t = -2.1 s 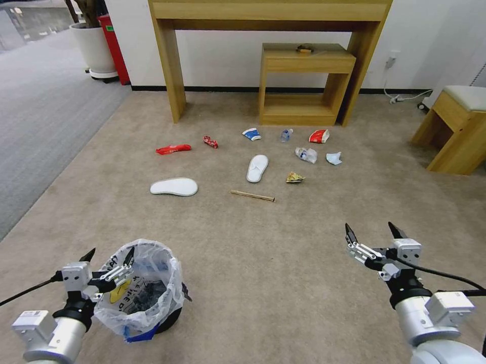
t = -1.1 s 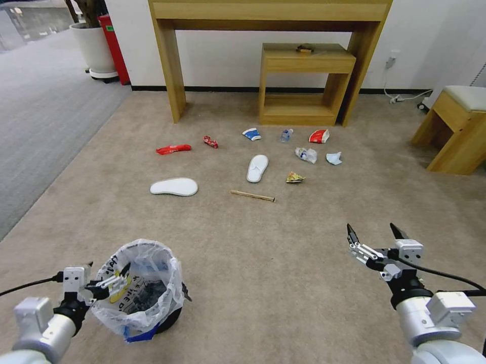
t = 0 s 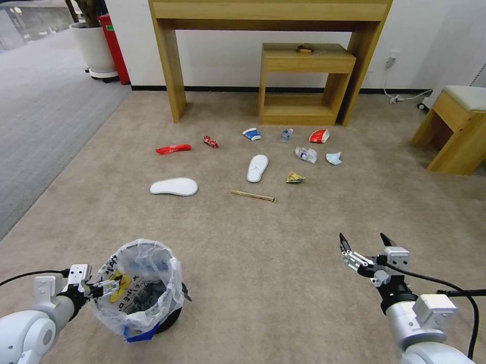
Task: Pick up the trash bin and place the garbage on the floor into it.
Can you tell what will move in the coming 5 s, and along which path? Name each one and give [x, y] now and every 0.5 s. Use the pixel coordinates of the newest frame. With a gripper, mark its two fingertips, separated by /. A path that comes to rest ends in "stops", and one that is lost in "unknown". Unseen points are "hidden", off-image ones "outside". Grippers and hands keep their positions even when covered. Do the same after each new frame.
trash bin with plastic liner: [141, 290] [141, 290] [144, 291] [141, 293] [132, 297] [123, 300] [124, 298] [129, 295] [133, 293] stops
white slipper: [175, 187] [175, 187] [175, 187] [175, 187] [175, 187] [175, 188] [186, 196] [200, 207] [215, 219] [234, 236] [245, 256]
brown cardboard tube: [253, 196] [253, 196] [253, 196] [253, 196] [253, 196] [254, 197] [268, 206] [286, 217] [306, 229] [332, 248] [349, 268]
yellow snack wrapper: [295, 178] [295, 178] [295, 178] [295, 178] [295, 179] [295, 180] [310, 187] [329, 196] [349, 206] [377, 223] [397, 240]
robot's left gripper: [91, 279]/[122, 278] [104, 283]/[116, 282] [114, 282]/[115, 282] [122, 264]/[122, 264] [104, 288]/[104, 288] [83, 292]/[83, 292] [87, 285]/[87, 285] [94, 284]/[94, 284] [96, 283]/[96, 283] stops
robot's right gripper: [382, 235]/[341, 235] [381, 235]/[340, 235] [383, 234]/[342, 234] [387, 230]/[346, 230] [392, 221]/[348, 221] [393, 215]/[348, 216] [390, 216]/[346, 217] [389, 218]/[346, 219] [386, 220]/[344, 220] [384, 223]/[343, 223] [383, 225]/[341, 225]

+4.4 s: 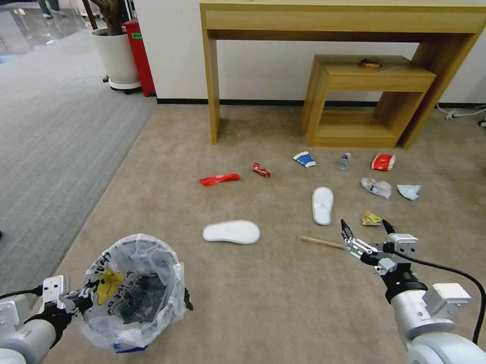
trash bin with plastic liner: [134, 293] [134, 294] [125, 291] [126, 291] [127, 290] [128, 290] [128, 289] [128, 288] [128, 287] [132, 289] [134, 288]
white slipper: [232, 232] [244, 253] [248, 265] [248, 265] [248, 265] [248, 265] [248, 265] [248, 265] [248, 265] [249, 261] [250, 256]
brown cardboard tube: [328, 244] [347, 265] [357, 279] stops
yellow snack wrapper: [372, 219] [396, 237] [405, 249] stops
robot's left gripper: [99, 283]/[99, 283] [99, 285]/[100, 284] [92, 282]/[92, 282] [92, 282]/[92, 282] [89, 280]/[89, 280] [89, 283]/[89, 282] [89, 281]/[90, 281] [90, 281]/[90, 281] [91, 280]/[91, 280] [93, 281]/[93, 281] [96, 280]/[96, 280]
robot's right gripper: [385, 222]/[343, 222] [383, 224]/[342, 224] [367, 235]/[331, 244] [315, 257]/[294, 277] [277, 262]/[260, 282] [271, 263]/[256, 283] [266, 258]/[251, 278] [260, 263]/[245, 284] [265, 261]/[250, 280] [266, 254]/[252, 273] [260, 259]/[253, 267]

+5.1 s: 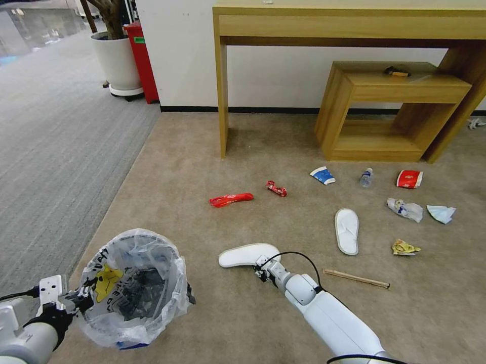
trash bin with plastic liner: [134, 288] [135, 288] [136, 284] [141, 282] [145, 286] [143, 286] [139, 284] [138, 285] [138, 285] [138, 286] [139, 293]
white slipper: [251, 256] [253, 251] [247, 213] [202, 179] [115, 204] [85, 242] [104, 252] [111, 261] [117, 269] [139, 280] [148, 288]
robot's left gripper: [97, 280]/[97, 280] [98, 279]/[98, 279] [99, 275]/[99, 275] [107, 271]/[107, 271] [113, 274]/[114, 274] [109, 274]/[110, 274] [106, 273]/[106, 273] [105, 274]/[106, 274] [106, 273]/[106, 273] [104, 274]/[104, 274] [106, 282]/[106, 282]
robot's right gripper: [259, 260]/[254, 266] [259, 257]/[259, 257] [257, 221]/[257, 221] [220, 184]/[220, 184] [122, 225]/[121, 225] [117, 259]/[117, 259] [129, 259]/[128, 259] [134, 256]/[134, 256] [137, 272]/[133, 276] [161, 242]/[139, 259] [264, 220]/[239, 233]

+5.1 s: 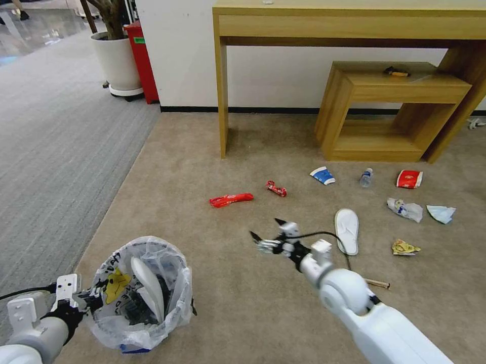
trash bin with plastic liner: [140, 294] [142, 299] [145, 303] [133, 309] [118, 315] [102, 318] [86, 321] [85, 319] [88, 317] [93, 313] [100, 310]
white slipper: [149, 290] [151, 294] [152, 299] [141, 306] [127, 313] [111, 317] [96, 319] [95, 317] [98, 314] [103, 311] [109, 306]
brown cardboard tube: [357, 278] [347, 279] [338, 280] [302, 280] [260, 280] [253, 280] [256, 280] [256, 280] [255, 280] [253, 274] [250, 263]
yellow snack wrapper: [405, 248] [396, 249] [387, 249] [354, 249] [316, 249] [310, 249] stops
robot's left gripper: [108, 282]/[108, 282] [111, 287]/[111, 287] [112, 291]/[112, 291] [104, 298]/[104, 298] [85, 307]/[86, 307] [59, 320]/[59, 320] [42, 324]/[42, 324] [45, 321]/[45, 321] [49, 317]/[49, 317] [51, 314]/[51, 314] [60, 307]/[60, 307]
robot's right gripper: [277, 220]/[252, 233] [299, 224]/[273, 235] [300, 223]/[274, 234] [302, 223]/[276, 235] [306, 227]/[282, 240] [289, 258]/[271, 275] [262, 270]/[246, 288] [258, 270]/[245, 284] [257, 274]/[249, 282] [255, 277]/[253, 280] [248, 263]/[248, 263]

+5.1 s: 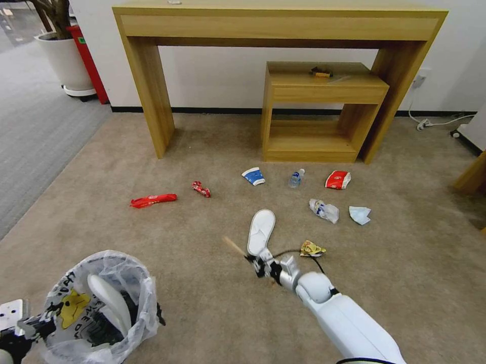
trash bin with plastic liner: [101, 309] [112, 307] [119, 304] [120, 303] [120, 303] [116, 307] [115, 311] [114, 312] [113, 314] [110, 314] [107, 314]
white slipper: [110, 306] [119, 304] [125, 302] [128, 298] [129, 297] [127, 301] [126, 306] [124, 308] [123, 309] [119, 310] [115, 310]
brown cardboard tube: [250, 261] [168, 256] [78, 278] [101, 289] [120, 299] [117, 305] [116, 310] [114, 312] [113, 314] [109, 315] [105, 315]
yellow snack wrapper: [312, 249] [312, 249] [312, 249] [312, 249] [312, 249] [312, 249] [305, 249] [277, 249] [249, 249] [244, 249] [245, 249]
robot's left gripper: [64, 306]/[64, 306] [81, 302]/[82, 301] [85, 295]/[85, 295] [88, 293]/[88, 293] [83, 295]/[84, 295] [81, 301]/[82, 301] [82, 305]/[82, 305] [81, 308]/[82, 308] [79, 309]/[79, 309] [63, 316]/[63, 316] [68, 314]/[69, 314]
robot's right gripper: [243, 250]/[243, 250] [153, 197]/[153, 197] [78, 279]/[78, 279] [100, 273]/[89, 286] [166, 224]/[140, 245] [269, 228]/[244, 243] [299, 234]/[274, 248] [298, 235]/[273, 249] [296, 240]/[273, 252] [261, 243]/[243, 257] [254, 236]/[236, 250]

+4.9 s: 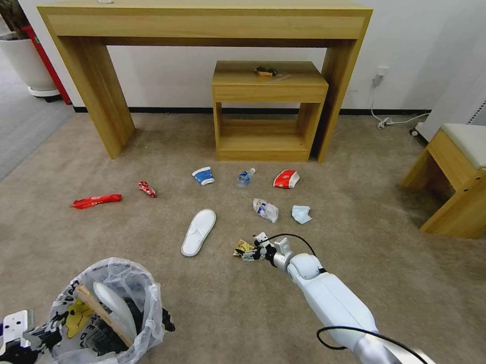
trash bin with plastic liner: [107, 315] [106, 310] [106, 307] [107, 306] [109, 306] [111, 306] [110, 304] [110, 302] [109, 303] [99, 312] [99, 314]
white slipper: [115, 311] [115, 305] [115, 302] [117, 300] [119, 299] [121, 299] [119, 296] [120, 293] [119, 295] [109, 306] [111, 308]
brown cardboard tube: [105, 316] [105, 309] [105, 306] [106, 304] [109, 304] [111, 303] [110, 301] [111, 298] [110, 299] [103, 308] [104, 309]
yellow snack wrapper: [245, 249] [245, 249] [243, 247] [242, 246] [237, 229] [232, 213] [153, 225] [91, 290] [118, 318] [103, 334] [104, 337]
robot's left gripper: [66, 315]/[66, 315] [67, 306]/[67, 306] [68, 303]/[68, 303] [70, 301]/[70, 301] [70, 299]/[70, 299] [74, 299]/[74, 299] [74, 293]/[74, 293] [74, 292]/[75, 292] [74, 292]/[74, 292] [60, 309]/[60, 309] [63, 309]/[63, 309]
robot's right gripper: [255, 237]/[237, 251] [254, 245]/[237, 258] [250, 247]/[237, 256] [248, 251]/[245, 254] [251, 244]/[251, 244] [235, 221]/[235, 221] [130, 230]/[130, 230] [105, 299]/[105, 300] [127, 252]/[112, 274] [245, 207]/[221, 224] [255, 200]/[230, 214]

